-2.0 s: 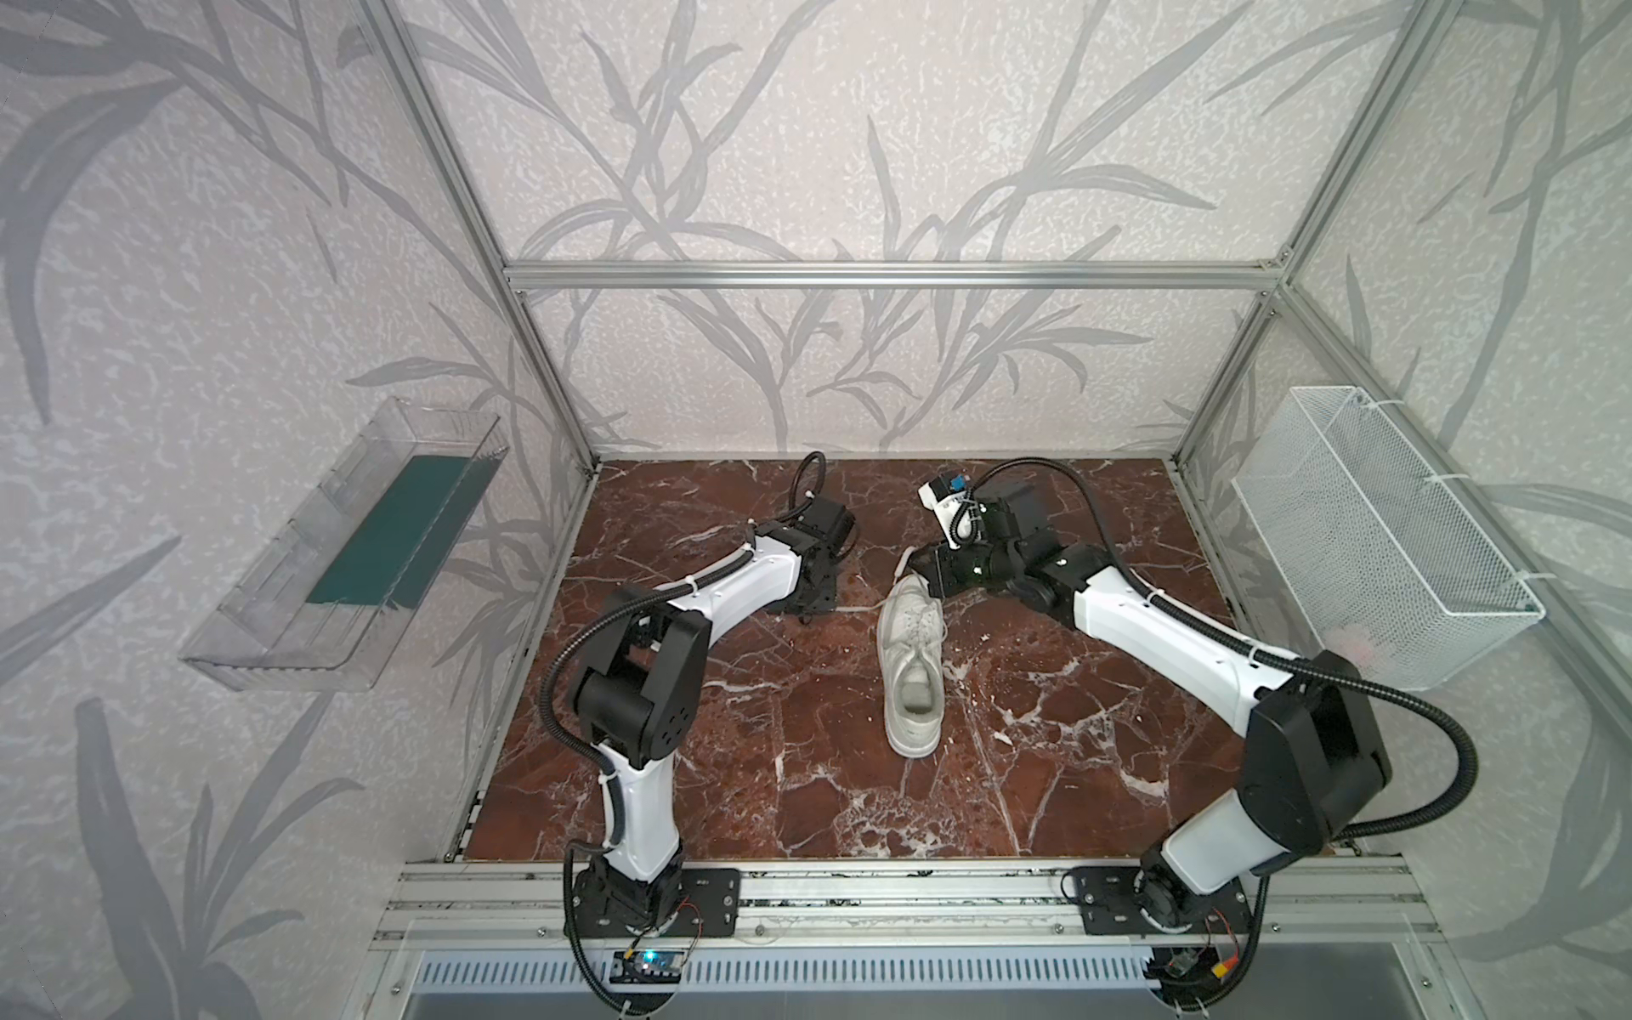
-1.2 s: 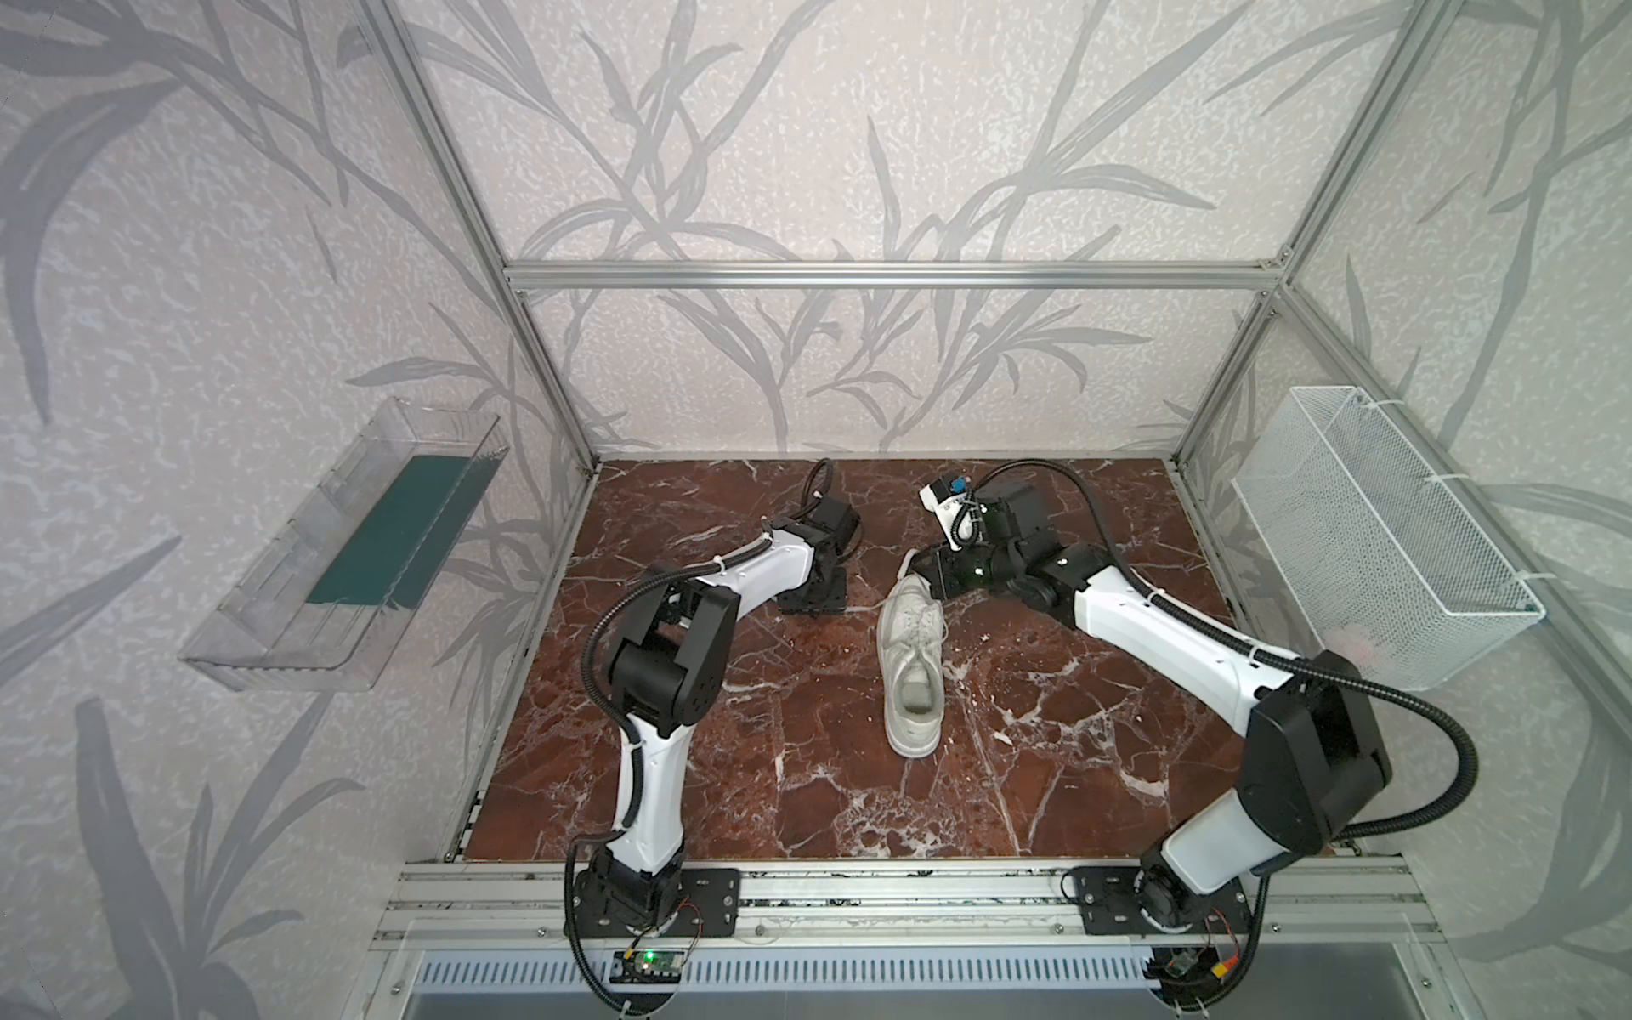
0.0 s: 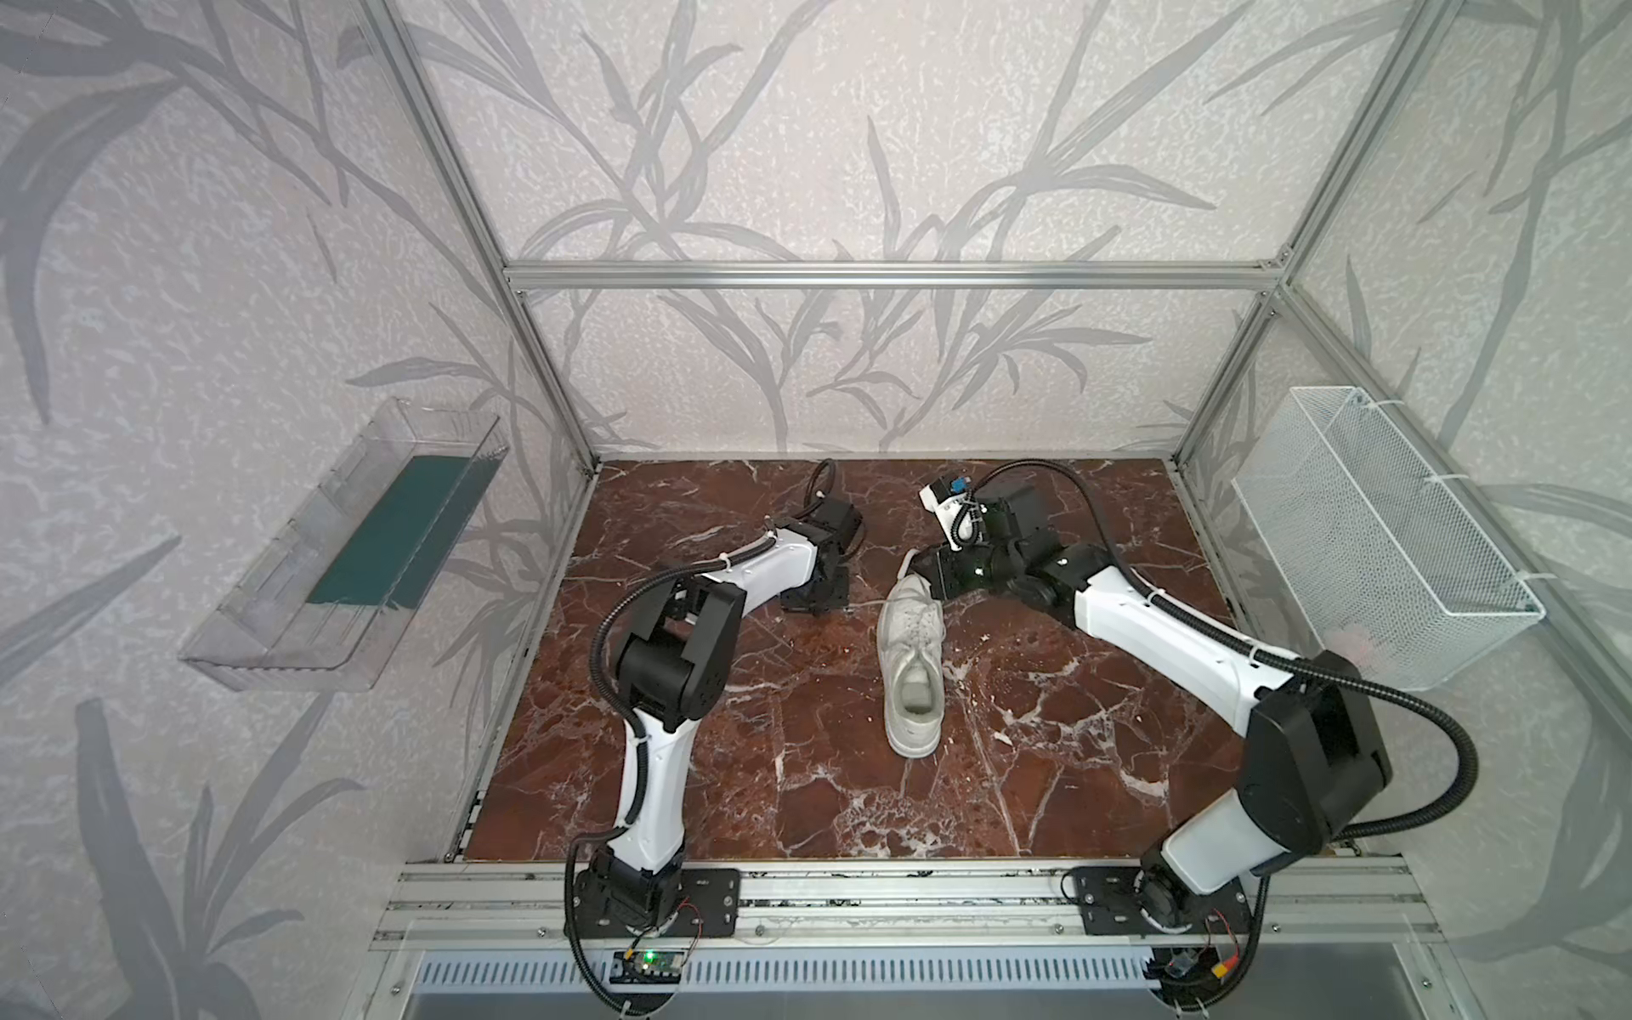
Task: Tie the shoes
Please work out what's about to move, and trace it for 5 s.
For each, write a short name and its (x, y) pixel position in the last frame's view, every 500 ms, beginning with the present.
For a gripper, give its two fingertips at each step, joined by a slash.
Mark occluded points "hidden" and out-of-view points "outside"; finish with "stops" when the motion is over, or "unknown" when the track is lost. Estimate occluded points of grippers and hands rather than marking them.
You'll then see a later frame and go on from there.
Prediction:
white shoelace: (900, 627) (901, 626) (904, 620) (909, 615) (917, 618) (927, 629) (937, 642) (935, 645) (931, 648) (926, 654) (922, 662)
robot's left gripper: (817, 604)/(818, 604) (816, 601)/(816, 601) (800, 592)/(801, 592) (779, 591)/(780, 591) (761, 592)/(762, 592) (735, 600)/(735, 600) (720, 609)/(721, 609) (704, 616)/(705, 616) (690, 623)/(691, 623) (686, 631)/(687, 631) (698, 645)/(699, 645)
robot's right gripper: (911, 562)/(912, 562) (916, 562)/(917, 561) (940, 565)/(941, 564) (1009, 582)/(1010, 582) (1069, 600)/(1070, 600) (1113, 613)/(1115, 613) (1165, 631)/(1166, 631) (1192, 640)/(1194, 641) (1207, 651)/(1208, 652) (1214, 670)/(1216, 671) (1186, 668)/(1187, 669)

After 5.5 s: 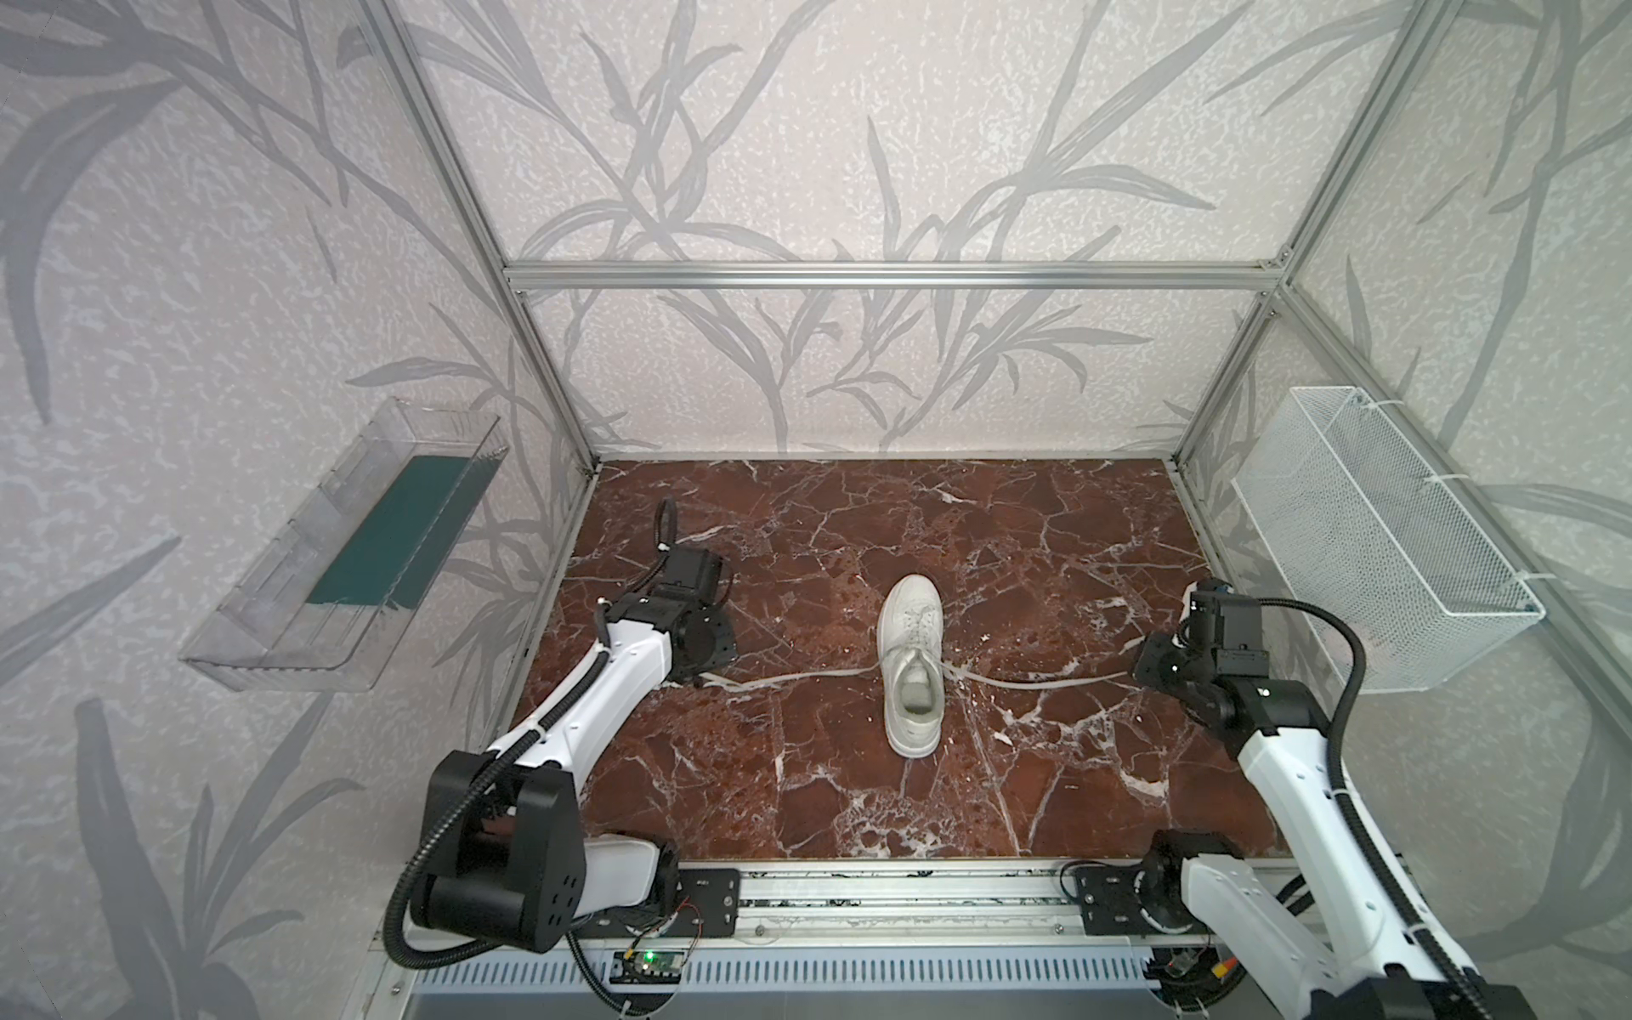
white shoelace: (918, 671) (915, 666) (902, 658) (887, 652) (878, 650) (872, 650) stops
robot's left gripper: (691, 658)/(722, 650) (691, 655)/(722, 646) (694, 656)/(725, 646) (695, 658)/(727, 649) (694, 663)/(725, 654) (693, 663)/(725, 654) (692, 664)/(724, 655) (691, 665)/(723, 655) (692, 668)/(723, 659) (734, 668)/(764, 666) (813, 662)/(836, 674)
robot's right gripper: (1152, 655)/(1154, 655) (1100, 612)/(1101, 612) (1000, 575)/(1001, 575) (912, 563)/(913, 563) (869, 566)/(870, 566) (845, 561)/(846, 561) (831, 576)/(833, 576) (813, 578)/(814, 579) (813, 590)/(843, 598) (841, 571)/(871, 580) (901, 563)/(930, 574)

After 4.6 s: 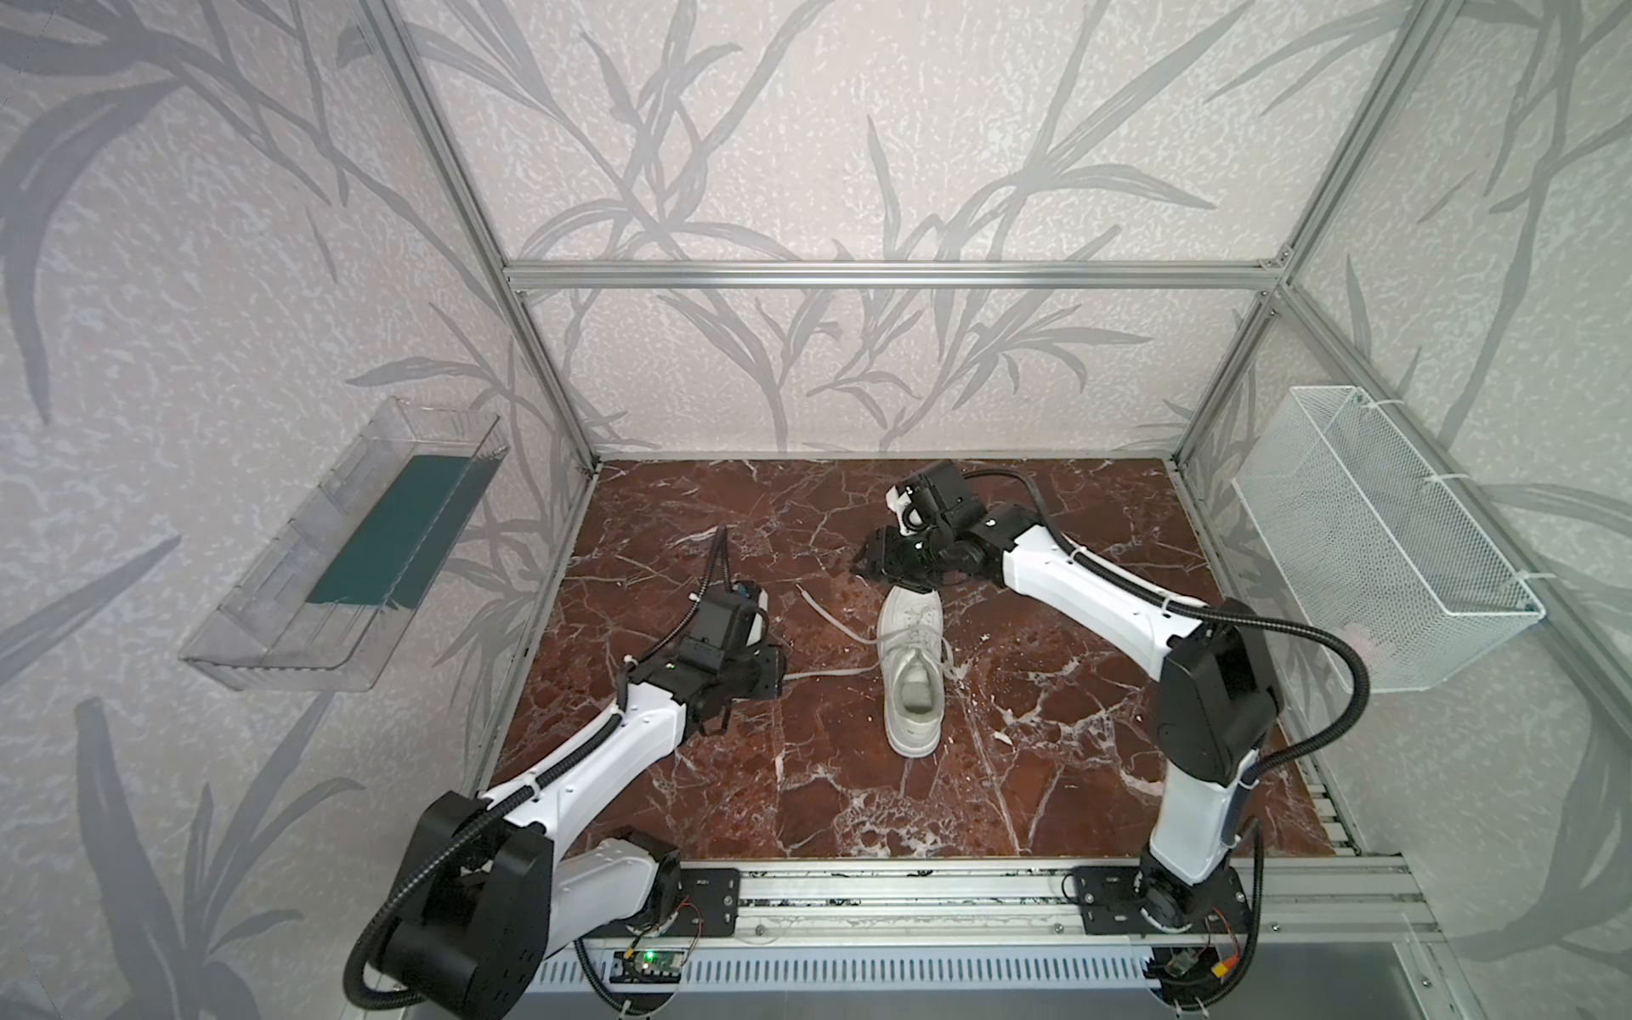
robot's left gripper: (753, 664)/(783, 665) (821, 666)/(844, 679) (846, 666)/(865, 684) (858, 667)/(869, 681) (859, 672)/(860, 673) (871, 631)/(872, 631) (898, 610)/(899, 611) (918, 604)/(918, 604) stops
robot's right gripper: (851, 566)/(880, 575) (912, 564)/(941, 575) (949, 561)/(977, 573) (967, 565)/(995, 577) (971, 571)/(998, 583) (968, 579)/(995, 585) (947, 590)/(967, 590) (929, 593)/(941, 592) (921, 594)/(927, 596) stops

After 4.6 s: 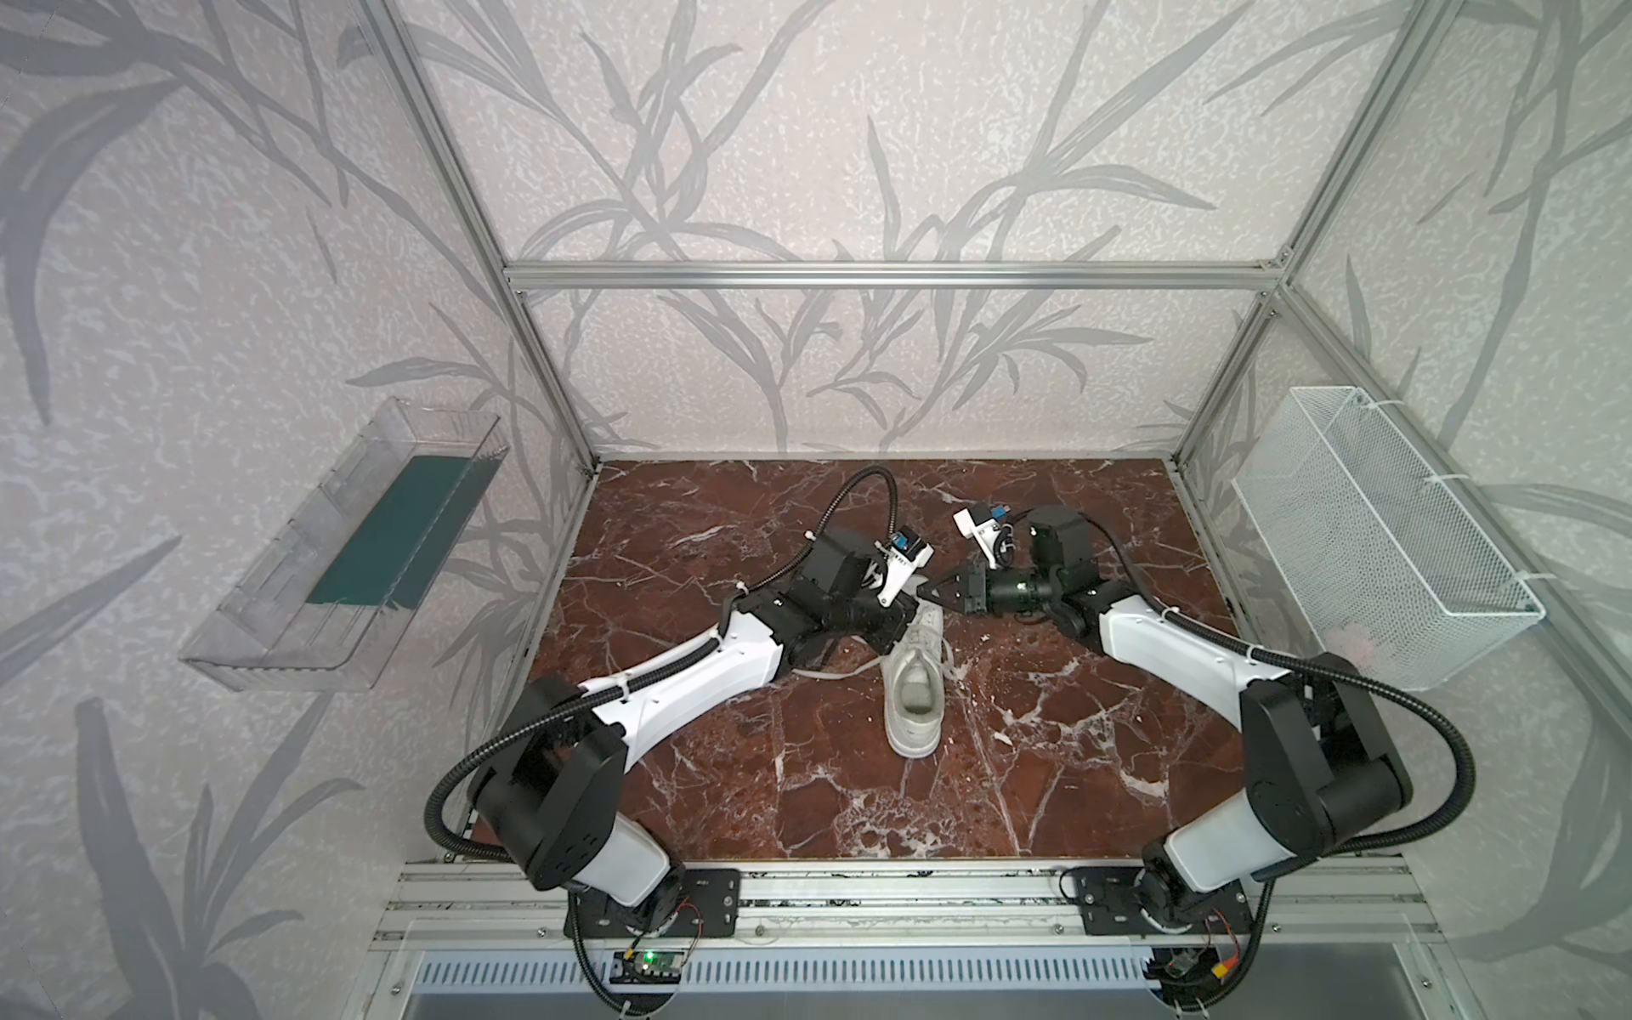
robot's left gripper: (917, 606)/(917, 607) (916, 607)/(917, 607) (915, 608)/(916, 608) (906, 607)/(915, 616) (903, 616)/(912, 625) (907, 618)/(916, 626) (914, 623)/(915, 624) (916, 618)/(916, 618) (919, 609)/(920, 610) (939, 609)/(939, 609) (956, 609)/(957, 610)
robot's right gripper: (918, 590)/(921, 591) (912, 594)/(917, 597) (911, 595)/(912, 595) (914, 593)/(914, 593) (917, 591)/(918, 591) (917, 591)/(918, 591) (918, 590)/(918, 591) (921, 587)/(921, 587) (927, 585)/(934, 590) (964, 587)/(971, 594) (986, 590)/(993, 597)

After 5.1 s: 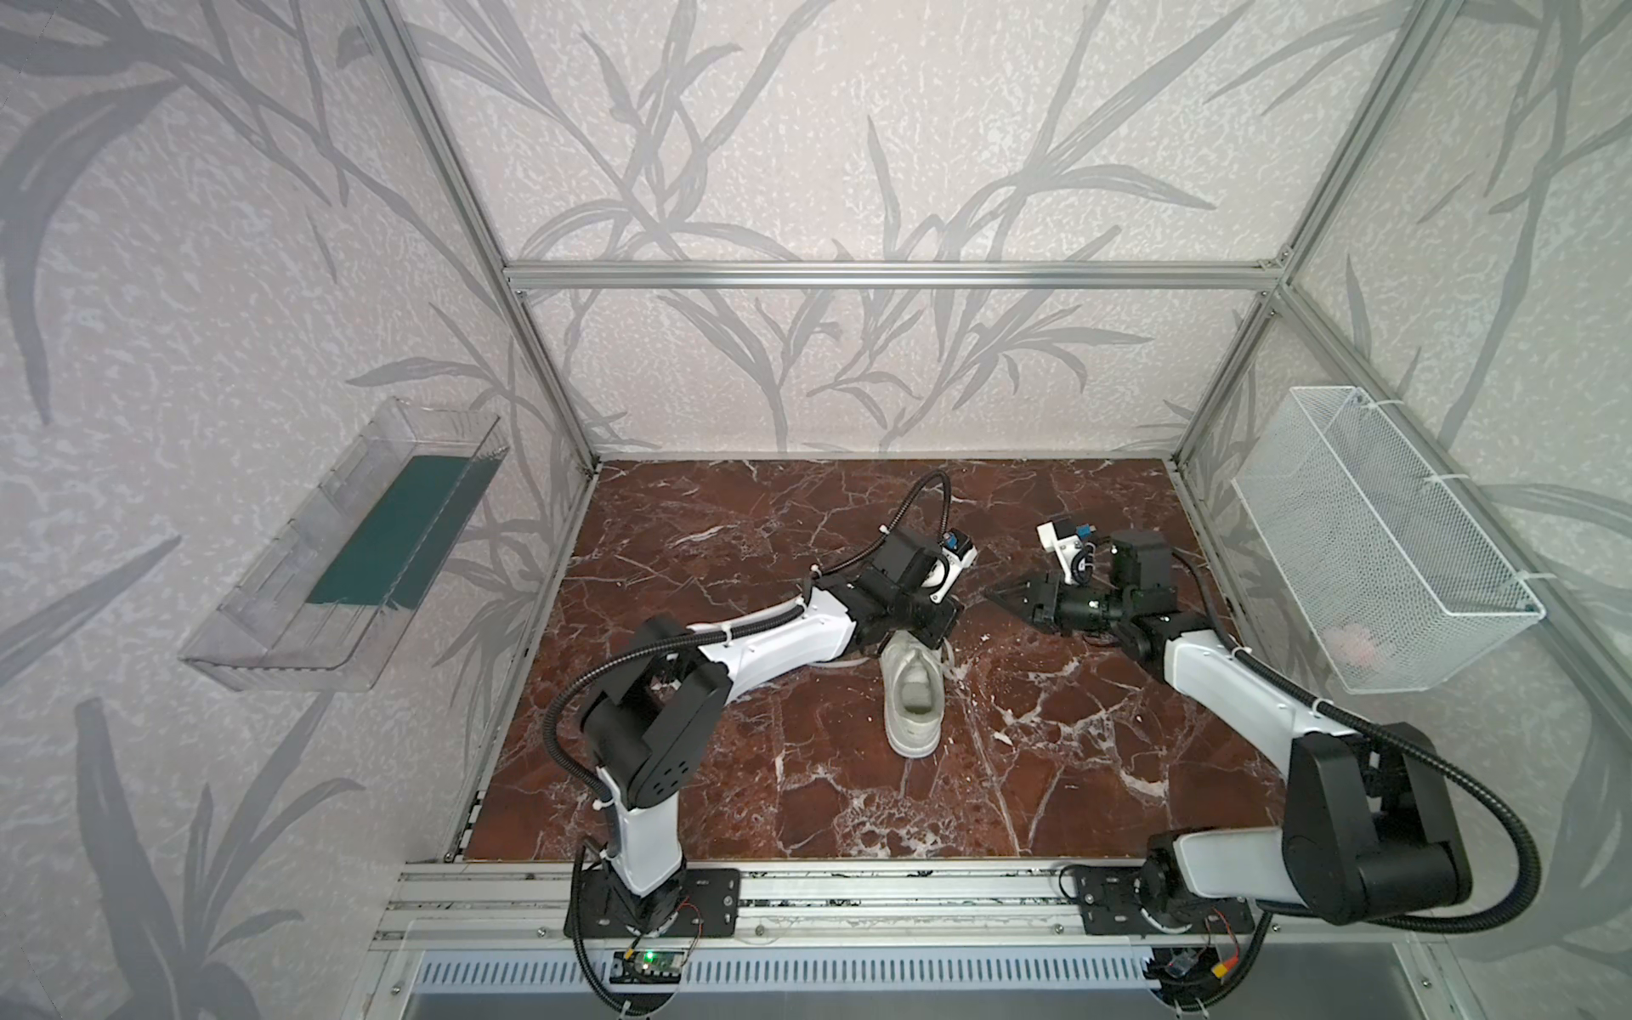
robot's left gripper: (955, 611)/(955, 611) (949, 611)/(961, 619) (943, 597)/(960, 610) (867, 601)/(884, 612) (854, 620)/(871, 634) (852, 625)/(868, 642) (852, 628)/(869, 645) (859, 636)/(875, 653) (868, 638)/(877, 649) (871, 645)/(871, 646) (876, 622)/(876, 622)
robot's right gripper: (987, 591)/(994, 598) (995, 601)/(1003, 607) (1002, 603)/(1009, 609) (1002, 616)/(1010, 622) (1008, 621)/(1017, 628) (1008, 628)/(1018, 634) (1008, 630)/(1018, 637) (1008, 630)/(1018, 637) (1008, 631)/(1018, 637) (1008, 631)/(1018, 637) (1000, 650)/(1008, 658)

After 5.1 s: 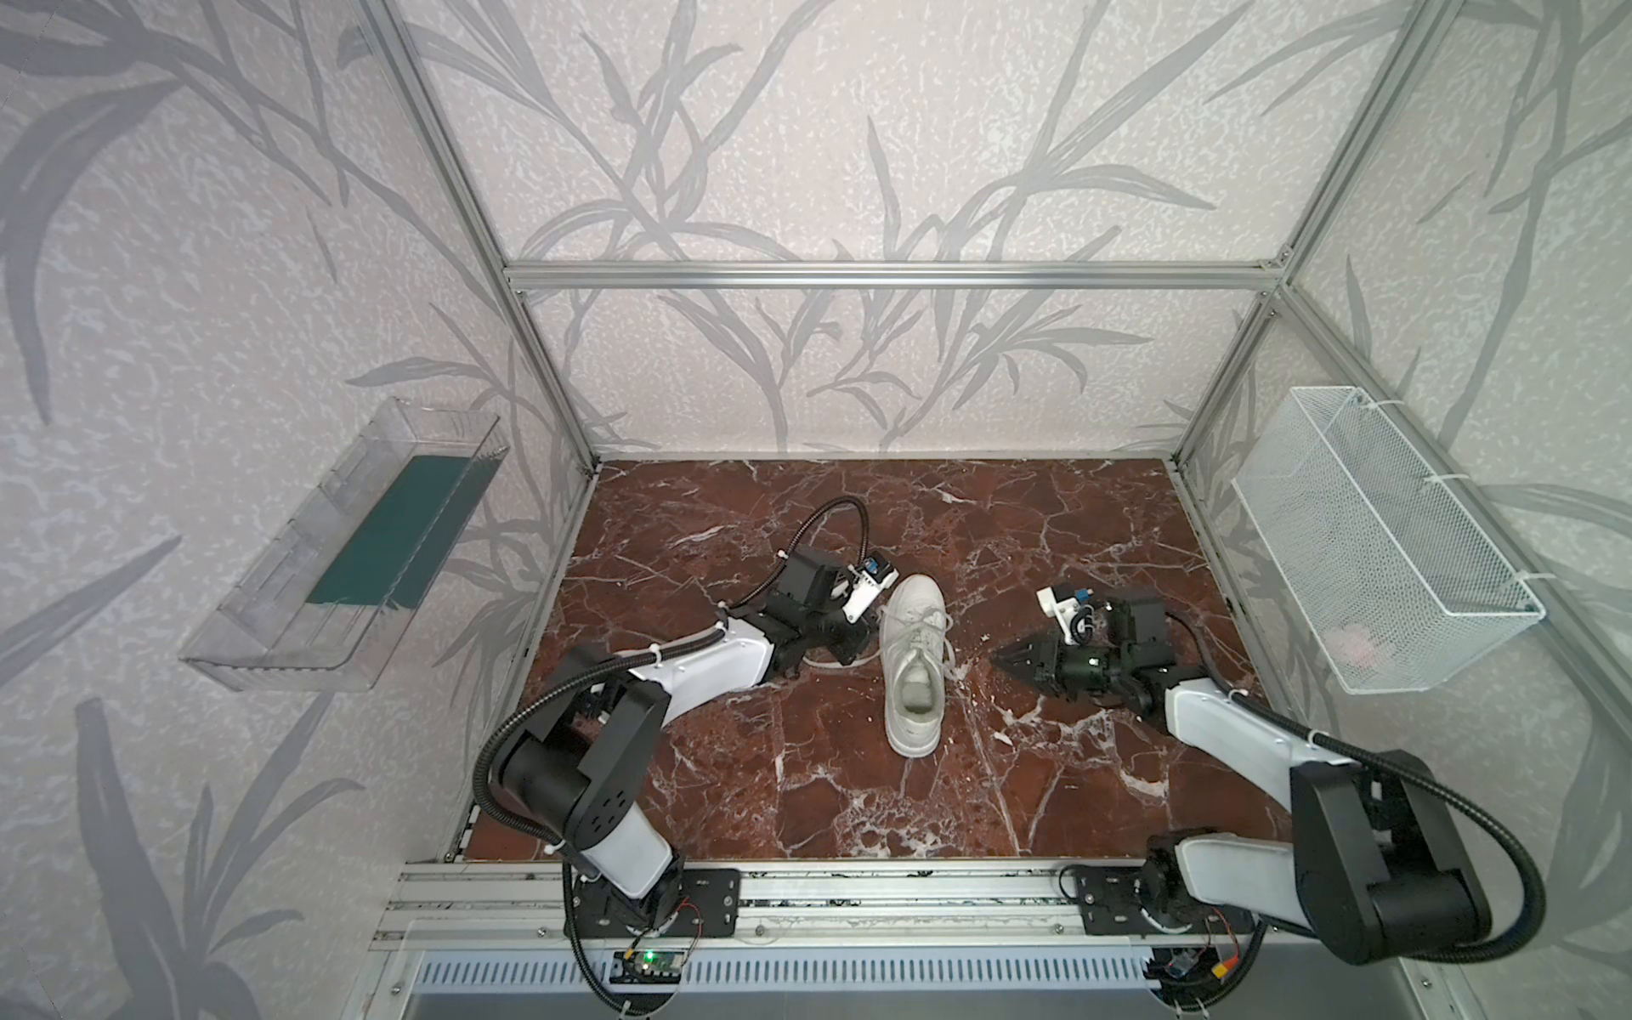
robot's left gripper: (876, 619)/(876, 620) (889, 623)/(889, 624) (894, 620)/(895, 621) (898, 618)/(899, 618) (905, 617)/(906, 618) (916, 621)/(916, 622) (921, 625)/(921, 625) (919, 624)/(920, 625) (912, 620)/(917, 624) (894, 605)/(910, 619) (908, 588)/(925, 603)
robot's right gripper: (991, 657)/(998, 664) (962, 672)/(967, 677) (953, 674)/(956, 678) (942, 653)/(945, 658) (937, 640)/(939, 644) (927, 634)/(930, 639) (923, 628)/(926, 634) (918, 626)/(918, 628) (923, 631)/(923, 632) (932, 649)/(932, 650) (940, 656)/(940, 656)

